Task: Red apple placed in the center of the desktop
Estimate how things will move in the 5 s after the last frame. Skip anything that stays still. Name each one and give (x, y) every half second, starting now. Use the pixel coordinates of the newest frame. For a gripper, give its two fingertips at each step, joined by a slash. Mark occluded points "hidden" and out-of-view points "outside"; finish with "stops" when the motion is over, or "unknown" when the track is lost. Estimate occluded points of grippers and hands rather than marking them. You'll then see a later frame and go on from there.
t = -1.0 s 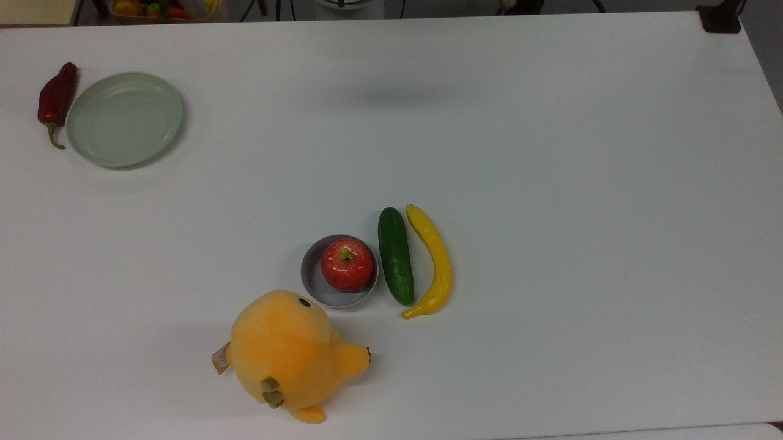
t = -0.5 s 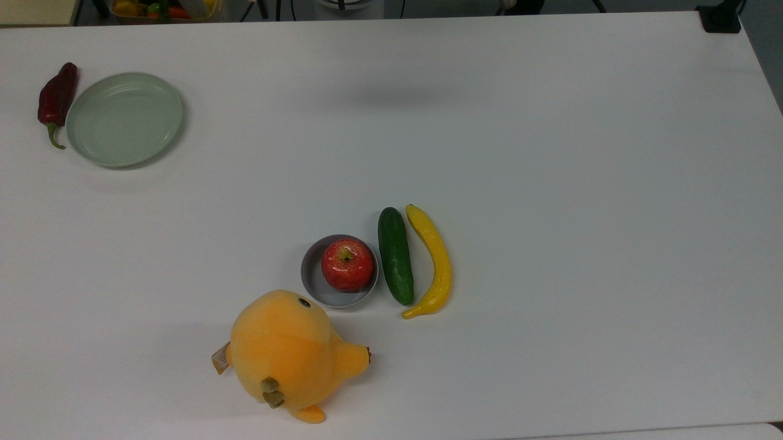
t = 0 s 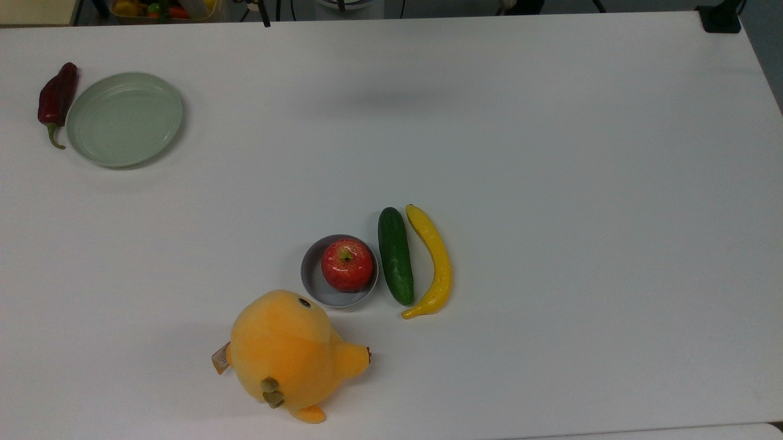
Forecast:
red apple: (347, 265) (347, 265) (347, 265) (347, 265) (347, 265) (347, 265) (347, 265) (345, 266) (340, 256) (325, 193) (302, 96)
gripper: (269, 22)/(337, 9) (272, 51)/(337, 32) (280, 114)/(345, 93) (293, 194)/(355, 174) (299, 243)/(357, 224) (319, 260)/(374, 241) (324, 269)/(374, 253) (328, 270)/(366, 257) (324, 266)/(362, 254) (305, 201)/(350, 190) (280, 93)/(327, 84)

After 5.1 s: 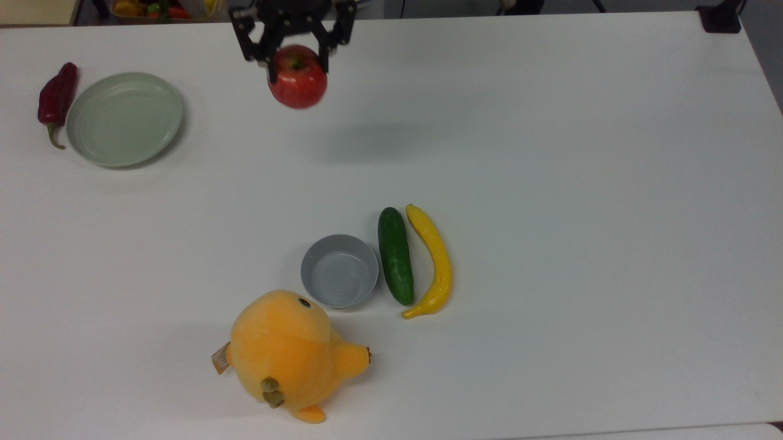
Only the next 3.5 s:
red apple: (297, 77) (269, 48) (273, 79) (277, 104) (275, 114) stops
gripper: (273, 76)/(319, 68) (247, 49)/(288, 39) (253, 81)/(289, 71) (261, 110)/(295, 101) (254, 115)/(294, 106) (242, 110)/(294, 101) (226, 53)/(291, 50) (243, 5)/(314, 13)

